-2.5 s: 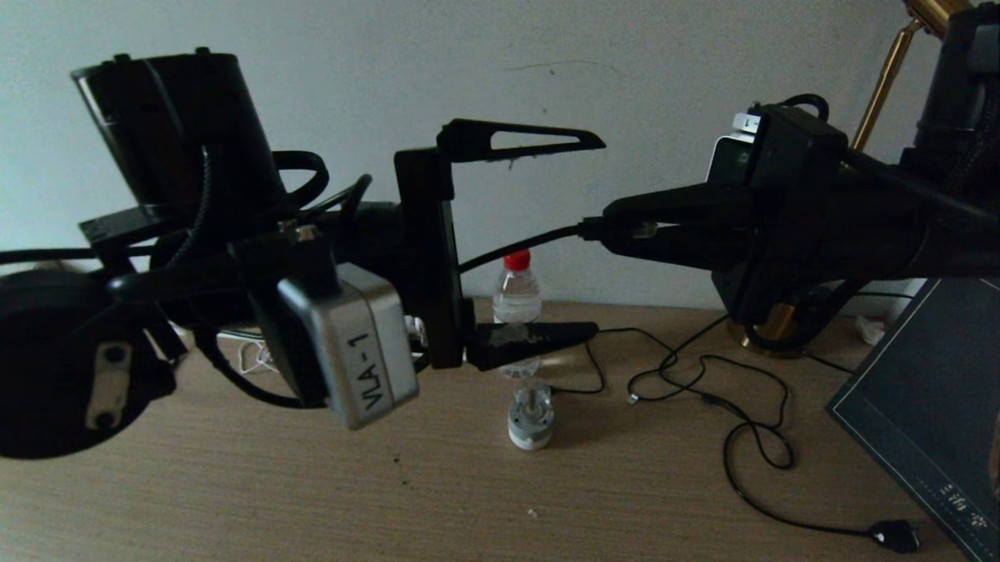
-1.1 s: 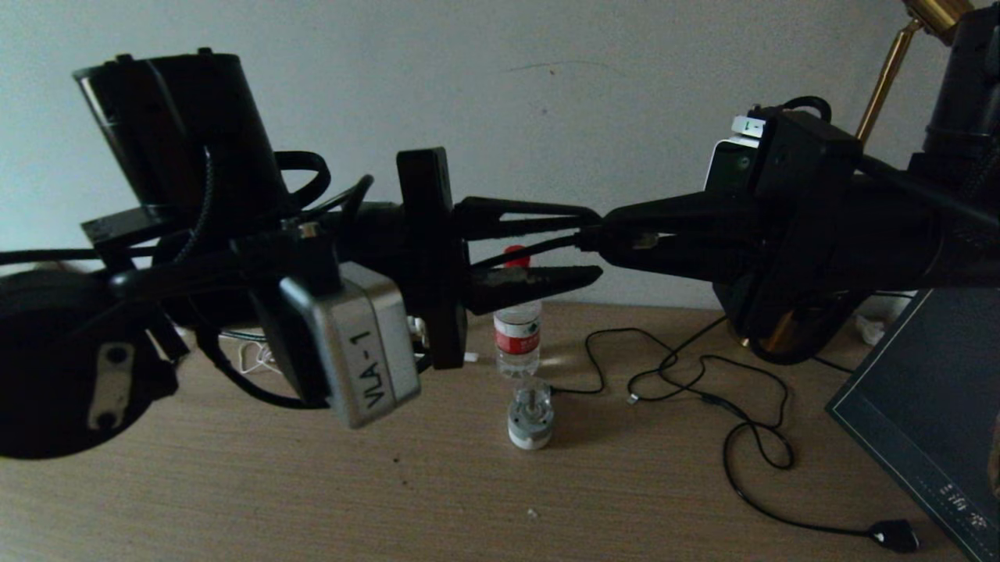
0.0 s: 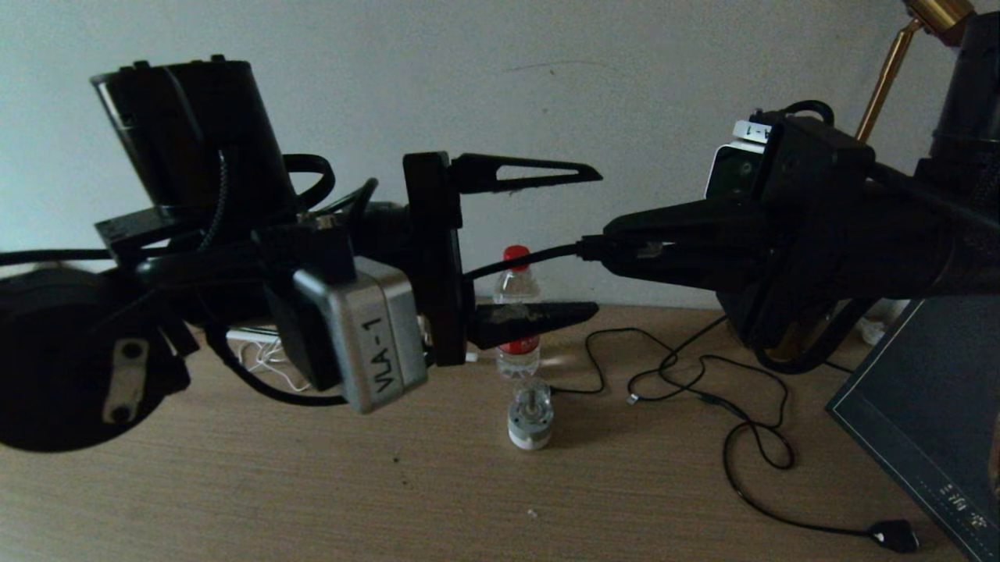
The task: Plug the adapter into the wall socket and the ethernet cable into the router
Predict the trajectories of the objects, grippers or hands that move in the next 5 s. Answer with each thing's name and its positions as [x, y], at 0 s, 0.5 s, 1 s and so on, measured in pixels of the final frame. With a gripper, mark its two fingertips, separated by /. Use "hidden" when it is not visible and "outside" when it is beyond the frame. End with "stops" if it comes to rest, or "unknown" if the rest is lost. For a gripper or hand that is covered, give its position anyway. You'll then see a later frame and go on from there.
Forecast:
black ethernet cable: [547, 253] [547, 254] [547, 254] [543, 261] [537, 273] [532, 285] [520, 269] [509, 252] [501, 240] [505, 244] [510, 247]
left gripper: [602, 176]/[598, 308] [600, 202]/[598, 285] [599, 228]/[598, 263] [590, 247]/[590, 264] [577, 260]/[576, 279] [563, 274]/[562, 294] [548, 257]/[548, 276] [532, 237]/[534, 255] [522, 224]/[525, 242] [526, 228]/[529, 246] [531, 232]/[533, 251]
right gripper: [603, 231]/[602, 262] [603, 232]/[602, 263] [603, 232]/[602, 264] [605, 223]/[602, 272] [607, 208]/[602, 285] [609, 193]/[603, 299] [600, 184]/[596, 304] [589, 175]/[588, 308] [580, 176]/[581, 307] [576, 204]/[575, 291] [572, 233]/[570, 276]

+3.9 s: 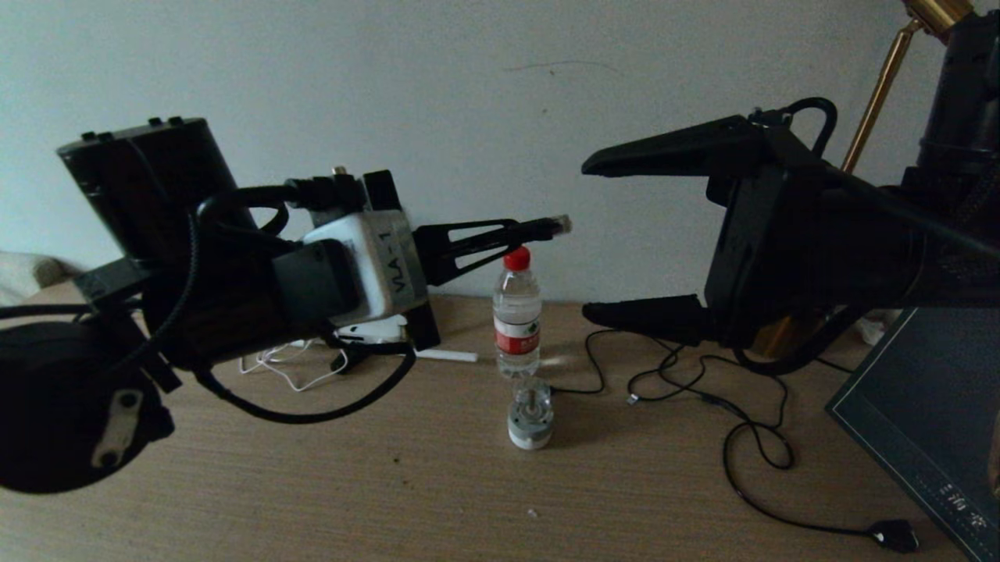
black ethernet cable: [500, 239] [504, 243] [509, 246] [512, 250] [512, 254] [515, 263] [516, 269] [516, 269] [520, 269] [529, 267] [541, 264]
left gripper: [520, 223]/[523, 240] [525, 227]/[528, 245] [530, 231]/[532, 250] [534, 234]/[536, 254] [534, 239]/[536, 259] [542, 248]/[543, 268] [542, 253]/[544, 272] [543, 248]/[546, 278] [545, 223]/[557, 309] [561, 192]/[578, 331] [588, 165]/[607, 343]
right gripper: [581, 169]/[583, 311] [577, 197]/[577, 295] [573, 225]/[571, 280] [569, 251]/[566, 265] [569, 254]/[566, 269] [561, 219]/[566, 304] [560, 223]/[565, 302] [564, 251]/[564, 278] [574, 250]/[573, 277] [589, 247]/[587, 274] [603, 243]/[602, 272]

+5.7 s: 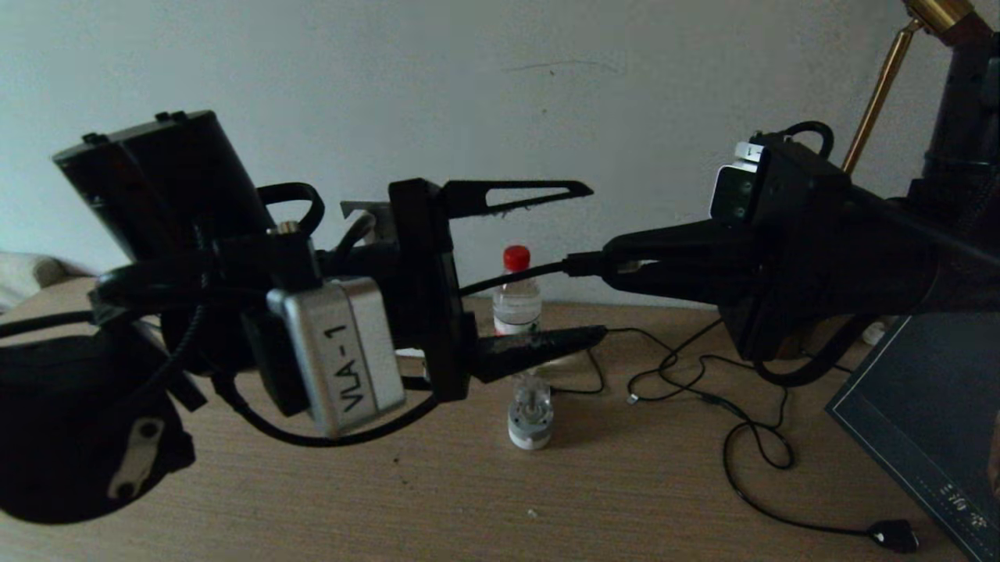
black ethernet cable: [544, 269] [547, 274] [547, 274] [548, 274] [550, 276] [551, 276] [555, 274] [551, 277] [423, 356] [312, 417] [273, 401]
left gripper: [594, 192]/[606, 331] [601, 255]/[603, 278] [599, 241]/[605, 289] [593, 199]/[606, 320] [583, 185]/[600, 327] [585, 202]/[598, 315] [586, 227]/[594, 295] [582, 251]/[586, 277] [506, 277]/[514, 295] [438, 296]/[449, 307] [402, 285]/[411, 296]
right gripper: [603, 248]/[603, 278] [605, 251]/[603, 281] [605, 251]/[603, 281] [606, 252]/[604, 282] [610, 254]/[608, 286] [611, 254]/[609, 288] [610, 250]/[608, 301] [615, 247]/[611, 314] [700, 250]/[687, 313] [779, 258]/[761, 314] [836, 286]/[823, 325]

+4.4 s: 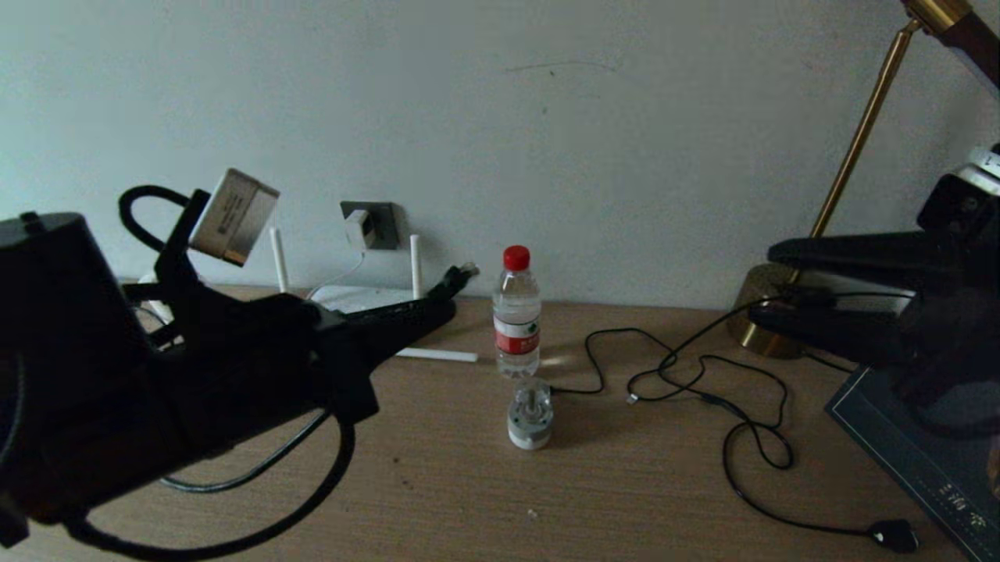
black ethernet cable: [320, 420] [281, 404] [242, 388] [251, 357] [451, 268] [571, 254] [609, 273] [621, 278] [630, 280] [639, 283] [645, 285]
left gripper: [445, 298]/[456, 309] [409, 287]/[419, 299] [373, 276]/[381, 288] [370, 261]/[377, 274] [501, 228]/[505, 244] [587, 239]/[590, 255] [620, 259]/[622, 276] [628, 264]/[629, 281] [641, 266]/[643, 283] [648, 269]/[649, 286] [649, 271]/[651, 288]
right gripper: [767, 253]/[748, 312] [824, 281]/[810, 323] [881, 309]/[872, 333] [898, 319]/[893, 340] [758, 257]/[750, 333] [673, 213]/[660, 320] [662, 226]/[655, 336] [665, 251]/[659, 318] [663, 273]/[660, 303] [668, 264]/[663, 313] [672, 255]/[665, 322]

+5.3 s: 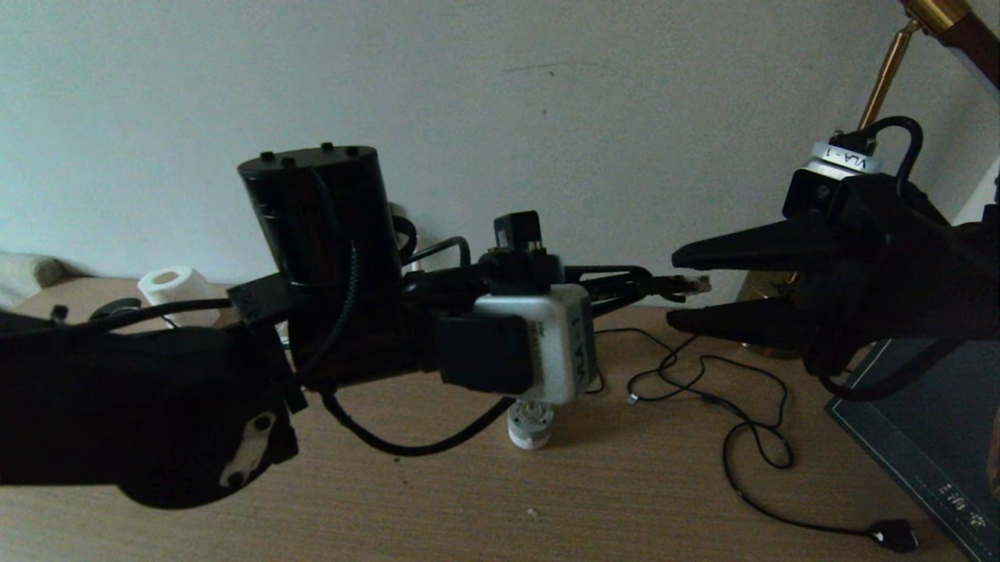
black ethernet cable: [647, 286] [642, 286] [638, 287] [659, 265] [684, 239] [688, 239] [691, 240] [694, 244] [695, 253] [695, 263] [577, 297]
left gripper: [650, 272]/[652, 289] [654, 252]/[657, 305] [657, 232]/[662, 321] [672, 176]/[680, 304] [687, 114]/[700, 283] [711, 149]/[719, 280] [734, 183]/[738, 277] [747, 212]/[748, 276] [740, 229]/[741, 280] [732, 246]/[735, 284] [648, 259]/[653, 285]
right gripper: [672, 259]/[666, 318] [670, 267]/[666, 310] [669, 275]/[667, 301] [702, 251]/[700, 279] [741, 222]/[737, 256] [740, 222]/[737, 257] [739, 223]/[736, 258] [740, 220]/[735, 263] [743, 209]/[734, 276] [747, 199]/[733, 288] [851, 105]/[776, 257]

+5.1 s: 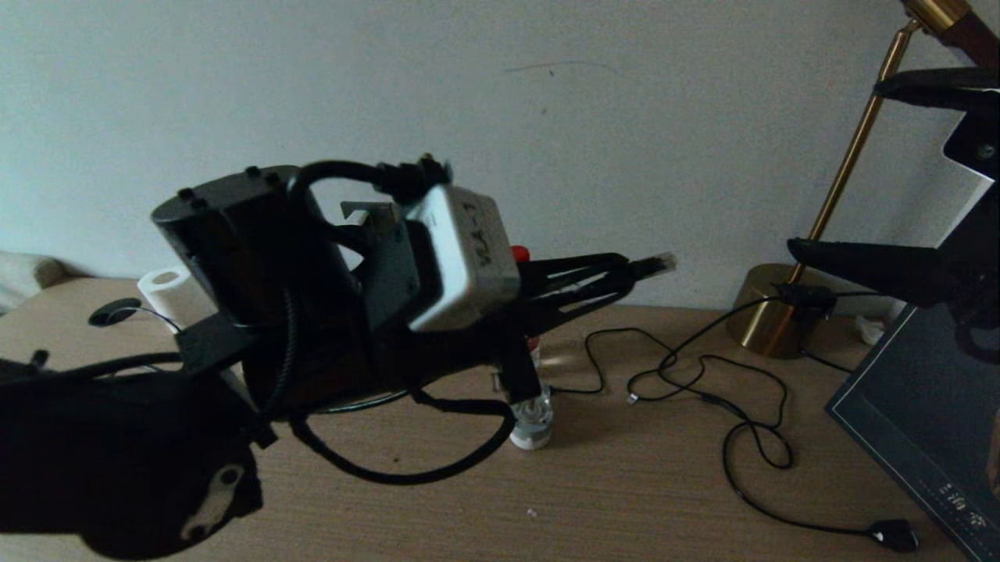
black ethernet cable: [547, 303] [351, 384] [180, 414] [185, 428] [191, 442] [194, 454] [187, 458] [189, 460] [193, 463] [200, 467] [207, 471]
left gripper: [628, 259]/[633, 284] [501, 259]/[508, 268] [339, 279]/[344, 289] [322, 297]/[328, 306] [304, 315]/[311, 322] [289, 332]/[297, 338] [283, 341]/[291, 348] [283, 344]/[291, 350] [287, 344]/[295, 351] [296, 342]/[305, 348] [306, 340]/[315, 346]
right gripper: [875, 87]/[787, 247] [859, 284]/[845, 323] outside outside outside outside outside outside outside outside outside

